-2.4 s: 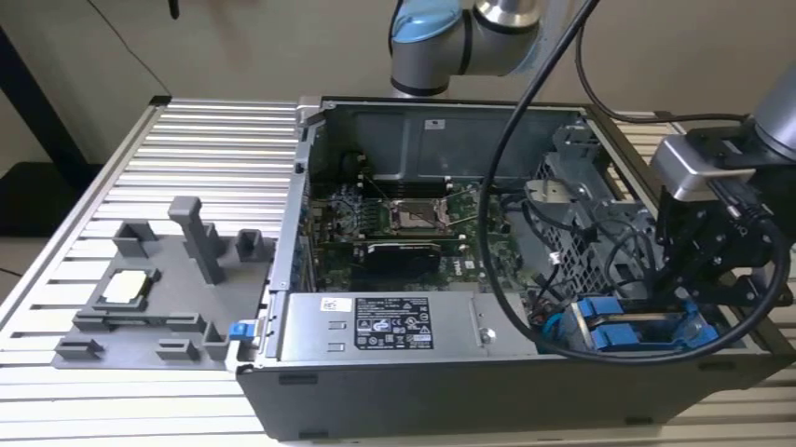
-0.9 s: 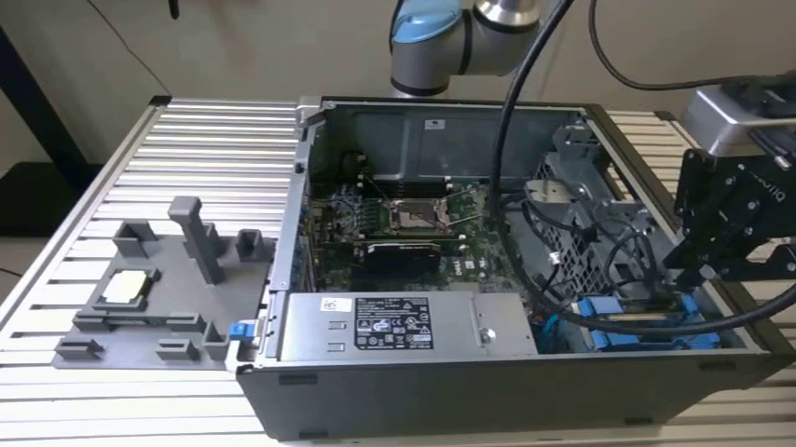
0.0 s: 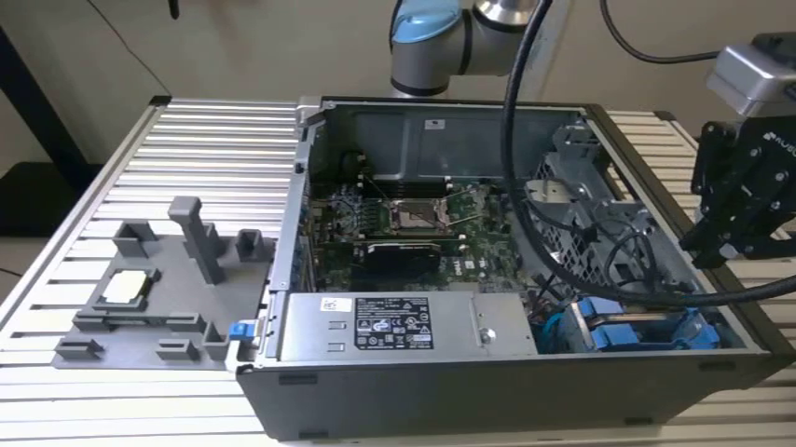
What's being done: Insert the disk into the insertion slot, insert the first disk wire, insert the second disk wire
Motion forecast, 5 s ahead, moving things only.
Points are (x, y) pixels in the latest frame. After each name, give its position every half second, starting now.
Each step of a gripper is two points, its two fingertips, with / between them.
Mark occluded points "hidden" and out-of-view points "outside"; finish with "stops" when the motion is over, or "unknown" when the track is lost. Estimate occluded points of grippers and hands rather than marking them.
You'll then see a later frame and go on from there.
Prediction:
gripper: (692, 247)/(704, 263) (690, 243)/(702, 259) (679, 229)/(690, 244) (667, 214)/(677, 228) (653, 207)/(663, 220) (632, 207)/(640, 220) (610, 207)/(618, 220) (590, 207)/(598, 221) (581, 208)/(589, 221) (588, 218)/(596, 231) (585, 219)/(594, 231)

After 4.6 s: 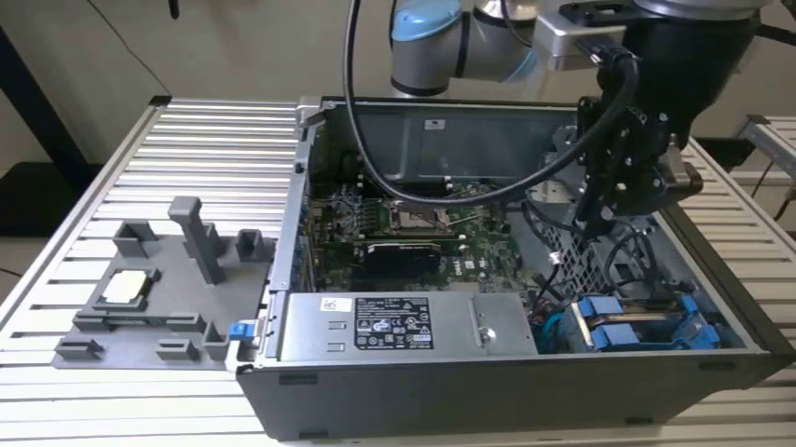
gripper: (588, 219)/(597, 232) (583, 218)/(591, 230) (575, 211)/(583, 222) (575, 208)/(583, 219) (575, 213)/(583, 224) (575, 217)/(584, 228) (577, 221)/(585, 231) (578, 224)/(586, 235) (579, 228)/(587, 238) stops

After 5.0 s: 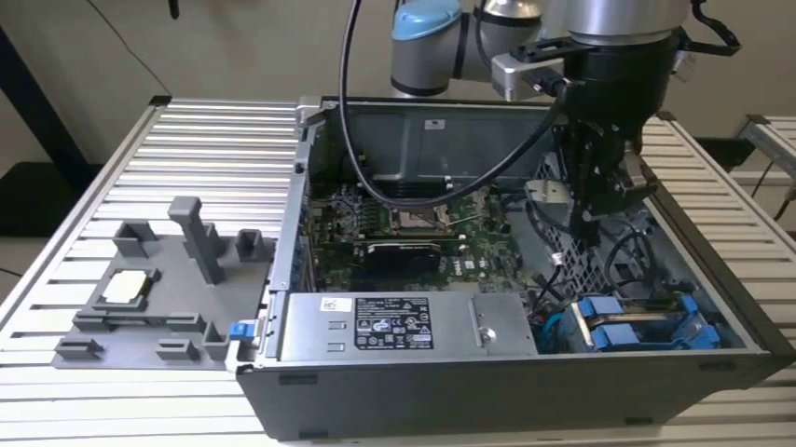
black disk cable: (558, 221) (559, 221) (559, 222) (560, 222) (560, 222) (561, 222) (562, 222) (563, 223) (571, 223) (581, 225) (592, 230)
gripper: (581, 231)/(585, 236) (583, 233)/(584, 234) (582, 228)/(588, 235) (581, 225)/(592, 239) (582, 226)/(593, 239) (584, 229)/(591, 236) (586, 231)/(589, 235) (588, 234)/(591, 237) (598, 242)/(602, 246) (610, 251)/(614, 255) (622, 260)/(626, 264)

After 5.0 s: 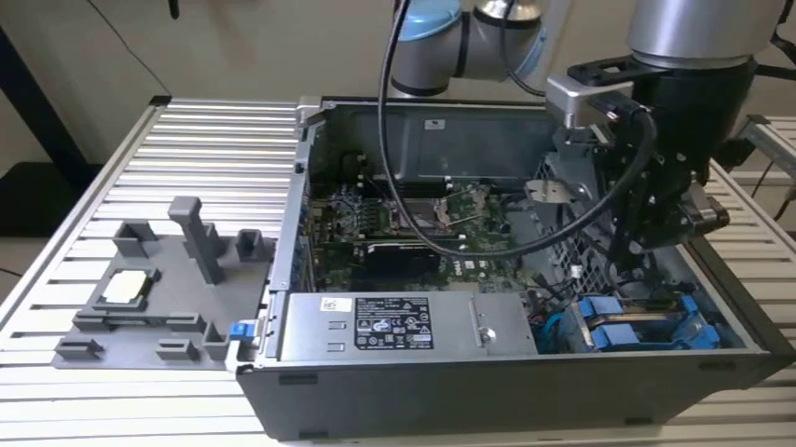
black disk cable: (592, 230) (599, 237) (606, 244) (612, 249) (616, 252) (609, 247) (602, 242) (598, 238) (596, 236) (598, 238) (600, 242)
gripper: (622, 260)/(626, 264) (635, 270)/(639, 275) (646, 280)/(650, 285) (657, 292)/(662, 297) (662, 297)/(667, 303) (653, 286)/(657, 291) (643, 272)/(647, 277) (635, 258)/(639, 264) (634, 255)/(638, 261) (638, 264)/(642, 269) (642, 273)/(646, 279)

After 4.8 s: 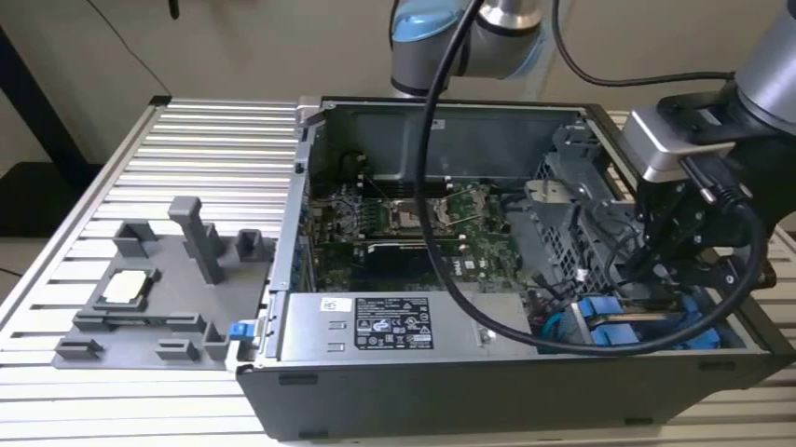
gripper: (641, 269)/(644, 275) (644, 277)/(648, 283) (645, 279)/(648, 285) (650, 279)/(653, 285) (650, 281)/(653, 287) (648, 284)/(651, 290) stops

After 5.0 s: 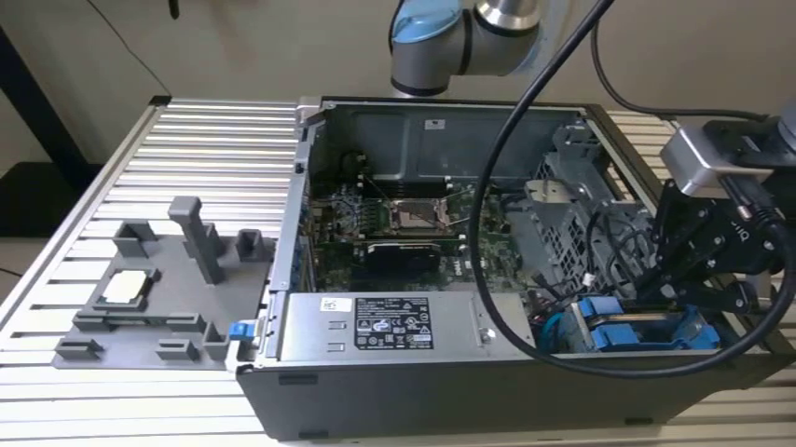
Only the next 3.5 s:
gripper: (647, 288)/(649, 294) (646, 290)/(648, 296) (643, 293)/(646, 299) (641, 287)/(650, 305) (650, 275)/(659, 293) (663, 260)/(673, 279) (674, 246)/(685, 266) (674, 246)/(685, 266)

